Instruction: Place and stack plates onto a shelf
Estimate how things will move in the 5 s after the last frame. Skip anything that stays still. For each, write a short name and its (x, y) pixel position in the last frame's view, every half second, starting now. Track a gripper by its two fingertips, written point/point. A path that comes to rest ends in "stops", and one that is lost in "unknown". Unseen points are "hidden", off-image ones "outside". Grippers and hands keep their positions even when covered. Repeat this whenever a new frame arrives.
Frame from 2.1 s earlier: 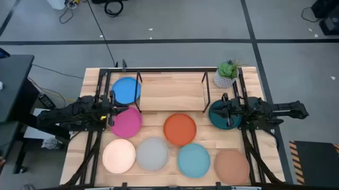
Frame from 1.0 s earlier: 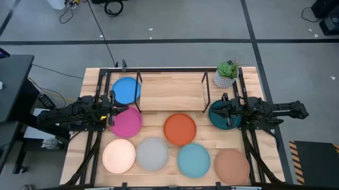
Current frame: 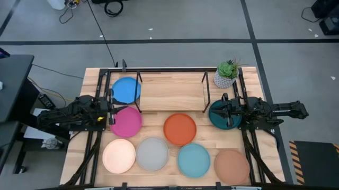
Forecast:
robot's left gripper: (128, 104)/(128, 106) (128, 104)/(128, 105) (126, 101)/(126, 102) (121, 102)/(121, 103) (121, 100)/(121, 102) (121, 101)/(121, 102) (121, 99)/(121, 101) stops
robot's right gripper: (211, 111)/(211, 109) (211, 110)/(211, 108) (216, 104)/(215, 103) (207, 109)/(207, 108) (201, 118)/(201, 117) (215, 129)/(216, 128) (225, 131)/(226, 128) (207, 140)/(205, 133) (199, 136)/(195, 133) (195, 136)/(193, 134) (193, 139)/(193, 139)

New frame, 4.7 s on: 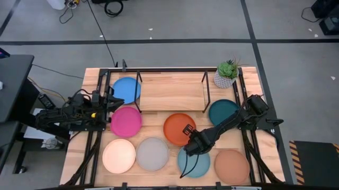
orange plate: (180, 129) (177, 133) (181, 116) (186, 101) (188, 95) stops
robot's right gripper: (195, 137)/(194, 136) (192, 141)/(191, 141) (192, 129)/(192, 129) (192, 115)/(192, 114) (193, 109)/(193, 109) (193, 111)/(193, 108) (191, 119)/(191, 115) (207, 130)/(208, 126) (217, 132)/(218, 128) (224, 130)/(226, 127) (226, 130)/(227, 128)

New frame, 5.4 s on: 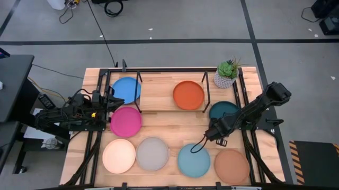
dark teal plate: (225, 116) (211, 124) (194, 120) (185, 100) (187, 92) (188, 91) stops
robot's left gripper: (124, 100)/(124, 102) (124, 100)/(124, 102) (124, 100)/(124, 102) (124, 100)/(124, 102) (126, 100)/(126, 102) (126, 101)/(126, 102) (127, 109)/(126, 111) (139, 120)/(138, 121) (147, 133)/(146, 134) (153, 146)/(153, 147) (148, 166)/(148, 167)
robot's right gripper: (225, 132)/(225, 132) (214, 141)/(214, 141) (198, 136)/(198, 135) (187, 117)/(187, 117) (188, 106)/(188, 106) (190, 107)/(190, 105) (183, 114)/(184, 111) (181, 125)/(181, 123) (182, 129)/(182, 127) (185, 129)/(185, 127) (186, 130)/(186, 127)

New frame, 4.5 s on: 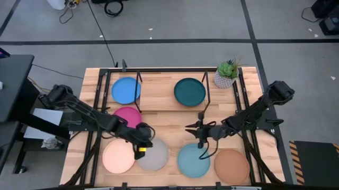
gray plate: (153, 154) (153, 154) (153, 154) (153, 154) (153, 154) (155, 140) (157, 125) (159, 111) (159, 103) (157, 98) (157, 97)
robot's left gripper: (153, 146)/(153, 147) (148, 166)/(148, 167) (147, 169)/(146, 170) (146, 167)/(145, 173) (146, 167)/(145, 171) (148, 169)/(148, 169) (155, 145)/(155, 145) (157, 127)/(156, 127) (157, 117)/(157, 117) (157, 109)/(157, 110) (161, 110)/(161, 112)

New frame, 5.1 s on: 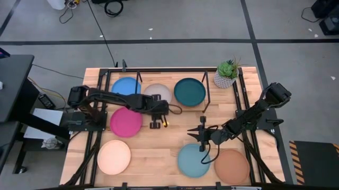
magenta plate: (126, 122) (126, 122) (126, 122) (126, 122) (126, 122) (129, 124) (144, 123) (167, 111) (177, 102) (188, 92) (190, 90)
robot's left gripper: (162, 114)/(162, 116) (149, 142)/(149, 144) (136, 146)/(137, 147) (132, 135)/(132, 137) (131, 133)/(133, 137) (132, 137)/(132, 137) (143, 145)/(143, 145) (165, 127)/(165, 127) (177, 111)/(177, 112) (182, 104)/(182, 105) (183, 102)/(183, 105)
robot's right gripper: (187, 133)/(188, 131) (186, 131)/(186, 128) (183, 129)/(183, 126) (183, 128)/(183, 126) (183, 128)/(183, 126) (183, 128)/(183, 126) (183, 129)/(183, 127) (186, 137)/(185, 134) (189, 142)/(189, 139) stops

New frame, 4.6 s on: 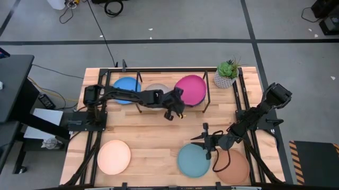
robot's left gripper: (183, 104)/(183, 104) (184, 102)/(183, 105) (168, 116)/(167, 120) (146, 136)/(146, 140) (131, 115)/(131, 116) (123, 101)/(126, 105) (125, 101)/(128, 104) (125, 135)/(126, 139) (128, 155)/(130, 158) stops
robot's right gripper: (191, 142)/(191, 140) (191, 142)/(191, 139) (191, 142)/(191, 139) (189, 137)/(188, 135) (186, 137)/(185, 135) (187, 140)/(186, 137) (189, 142)/(188, 140) (189, 142)/(189, 140) (185, 134)/(185, 132) (181, 130)/(181, 128) (181, 131)/(180, 128)

